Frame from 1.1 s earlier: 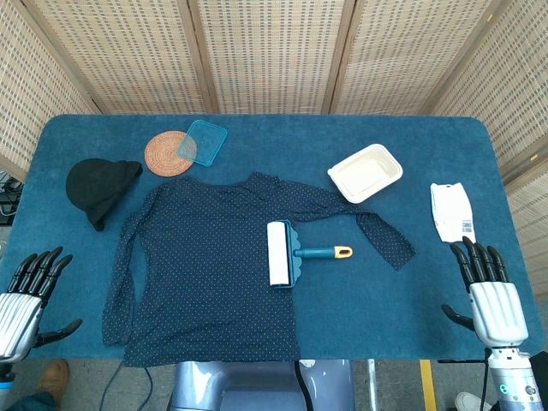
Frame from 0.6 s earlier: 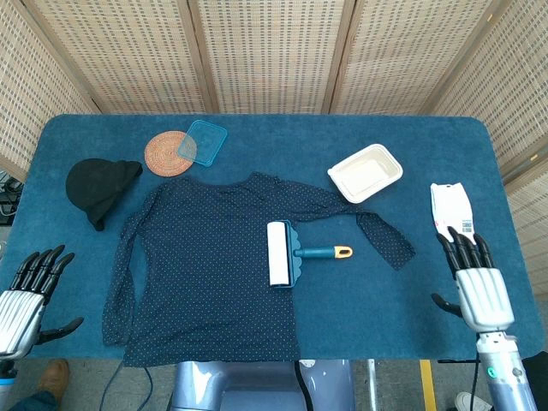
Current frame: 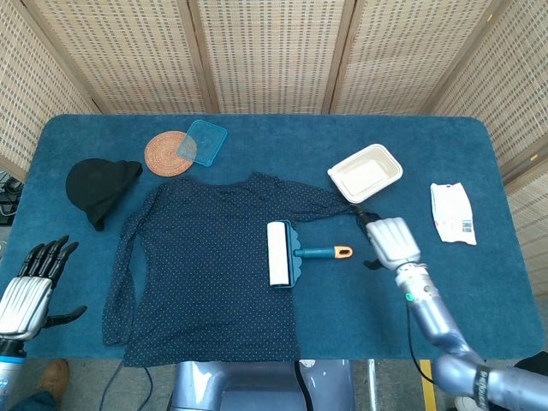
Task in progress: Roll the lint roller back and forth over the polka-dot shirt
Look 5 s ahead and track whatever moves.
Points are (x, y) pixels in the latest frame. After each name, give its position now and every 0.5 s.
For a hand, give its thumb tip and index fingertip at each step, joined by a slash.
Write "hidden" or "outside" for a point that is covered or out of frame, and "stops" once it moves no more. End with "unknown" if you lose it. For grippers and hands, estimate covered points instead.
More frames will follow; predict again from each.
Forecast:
teal lint roller: (296, 253) (296, 253) (296, 253) (296, 253) (295, 253) (285, 250) (268, 241) (264, 246) (253, 260) (242, 281) (254, 273)
left robot hand: (86, 307)/(78, 243) (84, 305)/(75, 241) (87, 306)/(79, 242) (87, 305)/(80, 241) (86, 304)/(78, 240) (85, 303)/(77, 239) (84, 301)/(75, 236) stops
right robot hand: (364, 263)/(353, 213) (327, 267)/(314, 230) (329, 263)/(318, 234) (325, 259)/(313, 240) (323, 256)/(312, 245) (316, 247)/(303, 237) (289, 232)/(278, 224) (282, 229)/(271, 224) (273, 242)/(262, 239) (265, 262)/(253, 260) (277, 253)/(265, 252)

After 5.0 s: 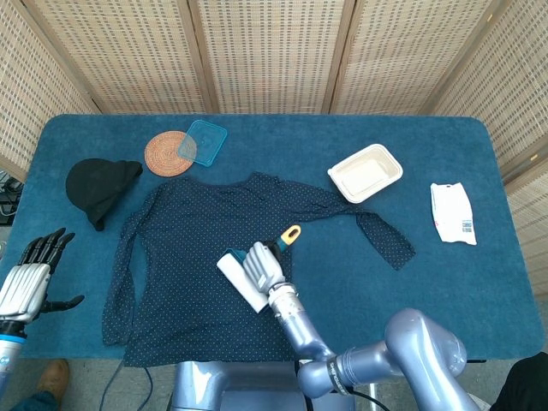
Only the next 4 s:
teal lint roller: (254, 273) (286, 246) (260, 270) (250, 283) (248, 289) (281, 256) stops
right robot hand: (277, 253)/(265, 252) (306, 225)/(295, 226) (282, 248)/(271, 249) (270, 262)/(259, 264) (268, 268)/(257, 270) (300, 234)/(289, 235) (313, 236)/(289, 225) (333, 240)/(295, 204) (346, 235)/(318, 191)

